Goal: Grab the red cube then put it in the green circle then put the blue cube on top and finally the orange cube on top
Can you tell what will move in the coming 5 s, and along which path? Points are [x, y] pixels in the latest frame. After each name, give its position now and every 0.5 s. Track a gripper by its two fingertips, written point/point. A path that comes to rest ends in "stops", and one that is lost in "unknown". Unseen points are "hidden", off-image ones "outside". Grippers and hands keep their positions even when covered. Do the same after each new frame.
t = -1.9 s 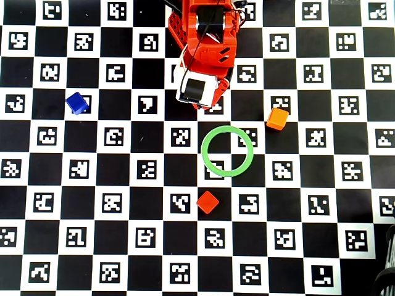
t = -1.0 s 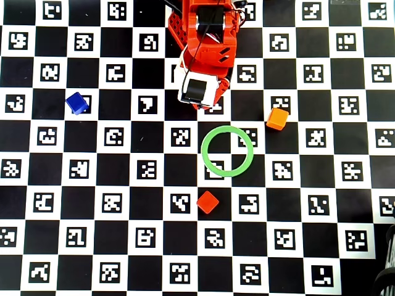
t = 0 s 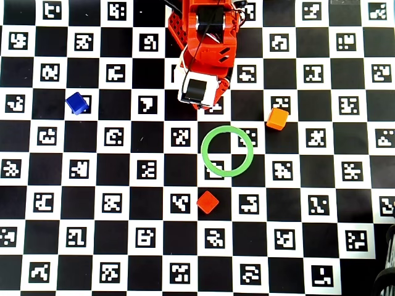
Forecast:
red robot gripper: [210, 79]/[211, 75] [210, 79]/[211, 75] [212, 77]/[212, 73] [213, 76]/[214, 71] [220, 68]/[219, 63] [231, 122]/[221, 93] [230, 202]/[224, 157] [219, 228]/[217, 183] [214, 233]/[212, 190] [215, 237]/[209, 194] [228, 234]/[206, 195]

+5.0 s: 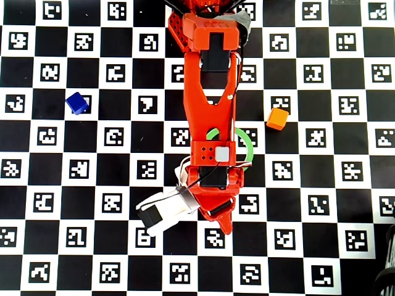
red robot gripper: [228, 234]/[206, 195] [233, 235]/[203, 195] [218, 214]/[203, 196] [212, 205]/[202, 192] [210, 190]/[206, 174] [207, 174]/[210, 157] [217, 171]/[219, 153] [228, 168]/[228, 150] [224, 169]/[226, 151] [223, 169]/[225, 151] [225, 167]/[226, 148]

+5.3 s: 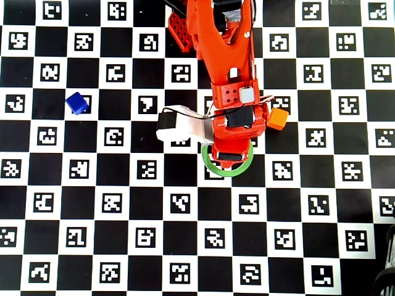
red robot gripper: [226, 165]/[227, 146] [224, 175]/[227, 142] [212, 182]/[217, 144] [125, 167]/[136, 128] [79, 140]/[84, 102] [71, 130]/[77, 95] [70, 129]/[78, 94] [68, 132]/[82, 97] [62, 128]/[84, 98] [54, 118]/[85, 99] [50, 114]/[84, 97]

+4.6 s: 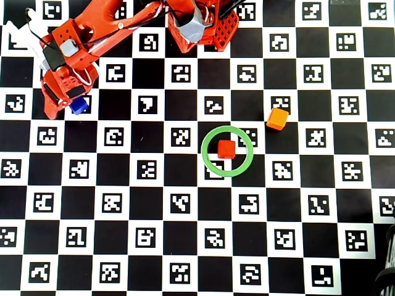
blue cube: [77, 103] [77, 103] [77, 103] [77, 105] [84, 119] hidden hidden hidden hidden hidden hidden
red robot gripper: [51, 118]/[84, 97] [50, 113]/[85, 97] [52, 115]/[86, 99] [68, 109]/[85, 100] [75, 125]/[91, 113] [119, 159]/[129, 142] [184, 167]/[188, 149] [226, 162]/[227, 144] [225, 164]/[226, 146] stops

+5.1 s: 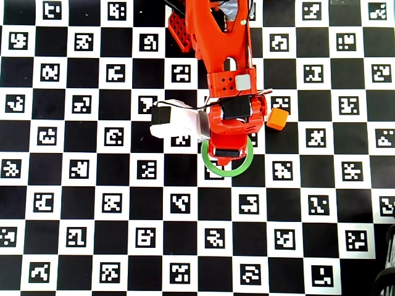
red robot gripper: [223, 165]/[225, 146] [222, 162]/[225, 143] [223, 167]/[226, 140] [235, 166]/[238, 132] [268, 154]/[270, 117] [286, 145]/[289, 108] [280, 144]/[285, 108] [278, 145]/[283, 107] [274, 149]/[282, 109] [270, 153]/[281, 111] [267, 149]/[281, 110]

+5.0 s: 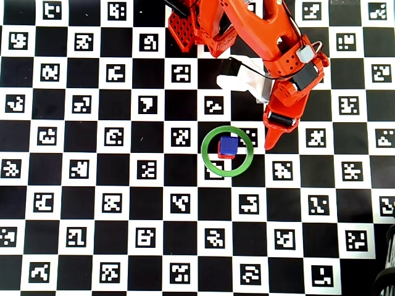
red robot gripper: [267, 149]/[281, 110] [274, 131]/[281, 112] [272, 134]/[276, 116] [264, 145]/[267, 126] [249, 152]/[250, 133] [237, 163]/[238, 144] [232, 162]/[234, 143] [227, 163]/[229, 142] [223, 170]/[226, 138] [220, 177]/[224, 135] [208, 178]/[212, 128]

